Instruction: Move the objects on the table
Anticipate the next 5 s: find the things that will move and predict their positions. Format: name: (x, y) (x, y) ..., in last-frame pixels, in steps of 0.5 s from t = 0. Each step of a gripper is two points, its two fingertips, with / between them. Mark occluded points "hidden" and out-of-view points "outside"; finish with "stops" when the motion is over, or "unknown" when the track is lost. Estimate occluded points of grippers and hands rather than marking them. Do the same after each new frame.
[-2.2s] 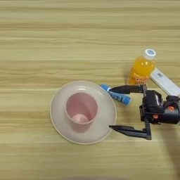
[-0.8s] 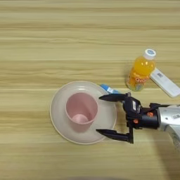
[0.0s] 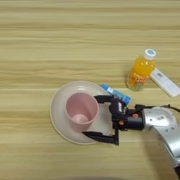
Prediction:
pink plastic cup: (82, 112) (82, 112) (81, 111) (95, 105) (118, 94) (141, 83) (152, 86) (159, 89) (159, 92) stops
black robot gripper: (87, 99)/(82, 132) (80, 99)/(74, 131) (78, 100)/(71, 129) (91, 94)/(84, 121) (114, 82)/(105, 108) (138, 70)/(127, 95) (149, 72)/(138, 97) (155, 75)/(146, 99) (156, 77)/(146, 101) (156, 78)/(145, 104) (156, 77)/(144, 106)

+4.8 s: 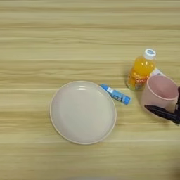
black robot gripper: (156, 77)/(144, 106) (156, 76)/(144, 105) (155, 73)/(145, 100) (156, 68)/(148, 94) (157, 63)/(150, 89) (153, 57)/(148, 93) (124, 62)/(119, 100) (106, 69)/(101, 108) (98, 80)/(94, 117) (91, 92)/(88, 126) (83, 103)/(81, 135)

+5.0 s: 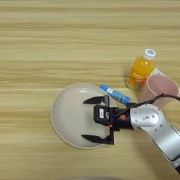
round beige plate: (84, 116) (86, 124) (88, 132) (89, 136) stops
black robot gripper: (83, 103)/(81, 135) (84, 112)/(85, 147) (85, 122)/(89, 158) (85, 122)/(90, 159) (91, 94)/(90, 128) (110, 55)/(100, 81) (140, 40)/(123, 54) (144, 41)/(129, 51) (142, 46)/(131, 55) (140, 47)/(133, 53) (141, 47)/(134, 52)

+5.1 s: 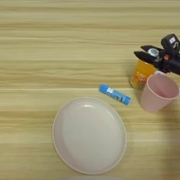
orange juice bottle: (144, 70) (139, 70) (125, 70) (114, 68) (110, 67) stops
black robot gripper: (141, 47)/(134, 52) (133, 47)/(127, 52) (118, 47)/(111, 52) (107, 46)/(101, 52) (104, 43)/(98, 49) (104, 43)/(97, 49) (106, 42)/(96, 51) (112, 35)/(96, 46) (126, 19)/(103, 31) (152, 12)/(120, 24) (157, 39)/(123, 48)

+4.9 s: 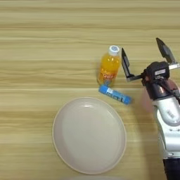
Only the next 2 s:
black robot gripper: (157, 38)/(122, 48) (159, 44)/(124, 52) (159, 47)/(124, 54) stops

